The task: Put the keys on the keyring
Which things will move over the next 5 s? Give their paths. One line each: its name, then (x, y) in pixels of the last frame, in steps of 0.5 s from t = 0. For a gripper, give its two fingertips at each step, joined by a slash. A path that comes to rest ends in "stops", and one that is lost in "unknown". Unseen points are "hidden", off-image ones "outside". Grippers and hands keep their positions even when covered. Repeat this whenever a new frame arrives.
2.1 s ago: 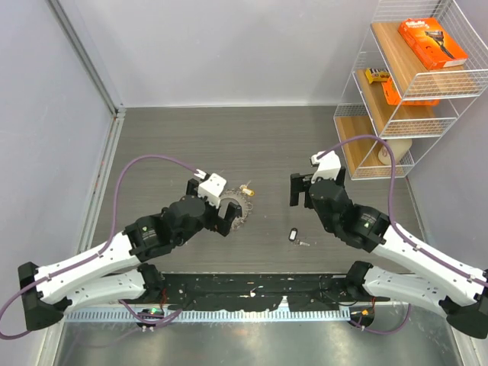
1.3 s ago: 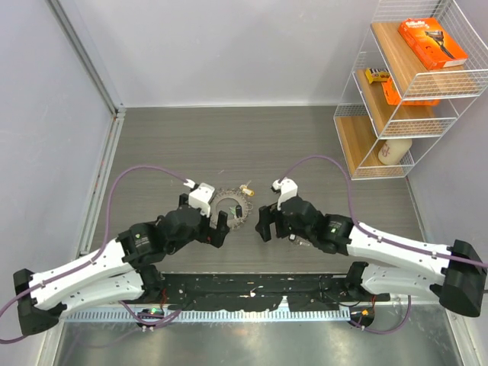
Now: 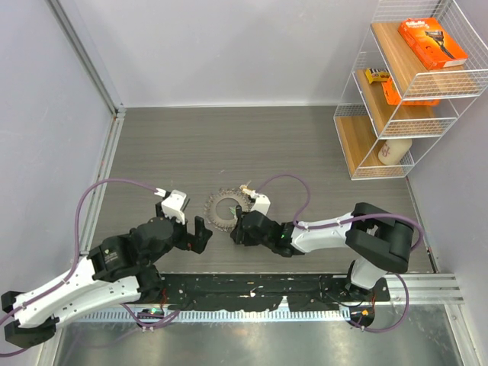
large metal keyring disc with tags: (230, 209) (230, 209) (230, 209) (230, 209) (239, 221) (255, 246) (260, 257) (253, 257) (247, 259) (243, 258) (243, 254)
robot's left gripper: (187, 221)/(211, 231) (187, 221)/(211, 231) (187, 222)/(211, 232) (187, 223)/(212, 233) (199, 223)/(219, 239) (220, 229)/(231, 254) (233, 226)/(239, 255) (242, 222)/(246, 251) (246, 224)/(246, 251) (247, 225)/(246, 253) (248, 227)/(247, 248)
robot's right gripper: (232, 235)/(241, 235) (234, 230)/(241, 230) (235, 227)/(239, 227) (238, 226)/(238, 226) (251, 218)/(251, 218) (259, 231)/(260, 231) (258, 237)/(258, 236) (253, 240)/(253, 239) (249, 239)/(249, 238) (246, 236)/(246, 235) (246, 235)/(246, 234)

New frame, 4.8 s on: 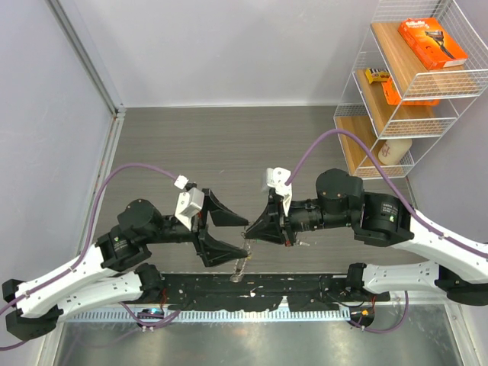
large metal keyring disc with tags: (242, 255) (244, 254) (248, 250) (249, 248) (249, 245) (248, 245) (242, 248) (238, 251) stops
robot's left gripper: (247, 224)/(247, 252) (247, 232)/(247, 242) (247, 240)/(247, 240) (247, 237)/(247, 237) (247, 236)/(247, 236) (243, 237)/(243, 237) (234, 242)/(234, 242) stops
robot's right gripper: (246, 235)/(246, 234) (246, 237)/(246, 236) (246, 238)/(246, 238) (247, 242)/(247, 235) (253, 240)/(253, 224) (267, 220)/(274, 205) (288, 232)/(301, 225) (284, 244)/(296, 238) (284, 245)/(294, 239) (289, 246)/(299, 241) (293, 243)/(297, 241)

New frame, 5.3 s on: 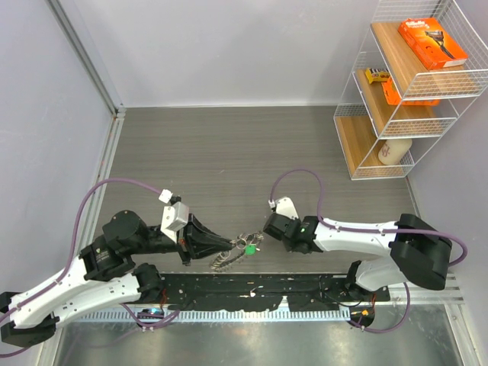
large metal keyring disc with tags: (237, 252) (237, 252) (236, 252) (236, 254) (237, 256) (237, 265) (237, 268) (235, 268) (233, 271) (231, 275) (230, 279)
key with black tag: hidden hidden hidden (280, 251) (272, 266) (260, 273) (249, 274) (241, 270) (237, 269) stops
robot's left gripper: (232, 244)/(232, 244) (232, 244)/(232, 244) (231, 245)/(231, 245) (230, 248)/(230, 248) (230, 250)/(230, 250) (232, 261)/(232, 261) (233, 262)/(233, 262) (231, 262)/(231, 262) stops
robot's right gripper: (294, 241)/(295, 240) (291, 236)/(292, 236) (285, 237)/(286, 237) (283, 246)/(284, 246) (274, 262)/(274, 262) (260, 270)/(260, 269) (250, 270)/(250, 270) (245, 264)/(245, 264) (244, 261)/(244, 260) (240, 262)/(240, 262) (239, 262)/(239, 262)

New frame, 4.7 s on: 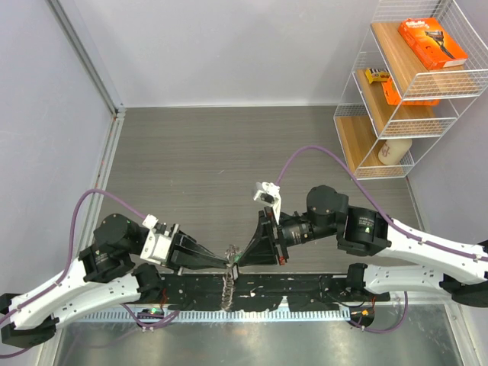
large metal keyring disc with tags: (230, 278) (230, 280) (227, 276) (224, 274) (219, 272) (225, 267) (220, 260) (220, 257) (222, 250) (220, 247) (218, 247)
key with black tag: (236, 270) (233, 268) (233, 269) (230, 274) (228, 266) (232, 260) (224, 255) hidden hidden hidden (224, 236)
robot's left gripper: (227, 264)/(227, 264) (228, 264)/(228, 264) (227, 263)/(227, 263) (227, 260)/(227, 260) (227, 251)/(227, 251) (227, 242)/(227, 242) (219, 235)/(219, 235) (219, 231)/(219, 231) (219, 229)/(219, 229) (220, 227)/(220, 227) (212, 229)/(212, 229)
robot's right gripper: (239, 262)/(239, 262) (238, 263)/(238, 262) (236, 266)/(236, 265) (230, 261)/(230, 260) (223, 254)/(223, 254) (218, 248)/(218, 248) (207, 243)/(208, 241) (205, 245)/(210, 237) (210, 245)/(215, 236) (204, 241)/(211, 231) (241, 229)/(249, 217)

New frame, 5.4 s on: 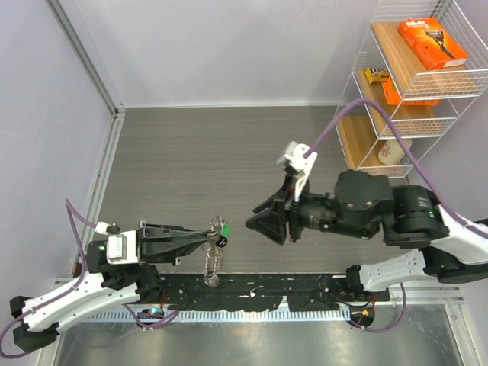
large metal keyring disc with tags: (214, 251) (212, 259) (211, 262) (209, 265) (209, 266) (215, 266) (239, 268) (248, 268) (240, 265) stops
key with black tag: (221, 242) (219, 250) (218, 255) (209, 259) (200, 260) hidden hidden hidden hidden hidden hidden
robot's left gripper: (209, 234)/(209, 234) (207, 242)/(207, 242) (206, 243)/(206, 243) (208, 243)/(208, 243) (209, 247)/(209, 247) (210, 247)/(210, 247) (199, 229)/(199, 239) (226, 233)/(225, 244) (233, 238)/(232, 249) (234, 237)/(234, 247) (235, 239)/(235, 242)
robot's right gripper: (246, 224)/(252, 212) (231, 229)/(238, 214) (220, 244)/(225, 226) (215, 256)/(219, 235) (211, 249)/(213, 240) (213, 250)/(214, 249) (237, 249)/(237, 248) (248, 249)/(248, 249) (243, 246)/(243, 246) stops

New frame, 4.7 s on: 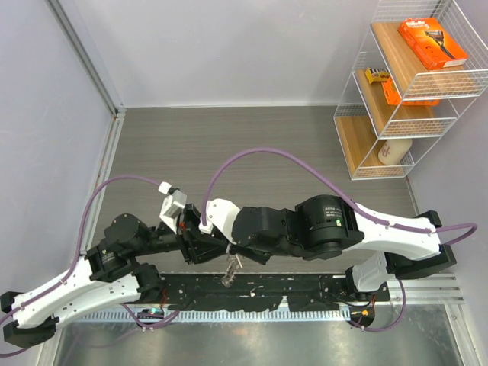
large metal keyring disc with tags: (234, 264) (239, 265) (241, 263) (245, 258) (237, 258) (240, 261) (243, 265) (240, 267) (240, 269) (241, 269) (237, 268)
key with black tag: hidden hidden hidden (244, 244) (237, 246) (237, 248) (236, 247) hidden hidden (236, 256) (235, 255)
robot's left gripper: (234, 237)/(235, 245) (236, 241)/(236, 241) (237, 240)/(237, 240) (238, 243)/(238, 243) (232, 241)/(232, 247) (228, 231)/(228, 247) (233, 231)/(233, 247) (237, 238)/(237, 243) (238, 243)/(238, 243) (232, 236)/(231, 251) (234, 236)/(233, 257)
robot's right gripper: (240, 246)/(240, 246) (242, 247)/(243, 247) (245, 246)/(245, 245) (250, 238)/(250, 237) (243, 240)/(243, 240) (243, 243)/(243, 242) (243, 246)/(243, 245) stops

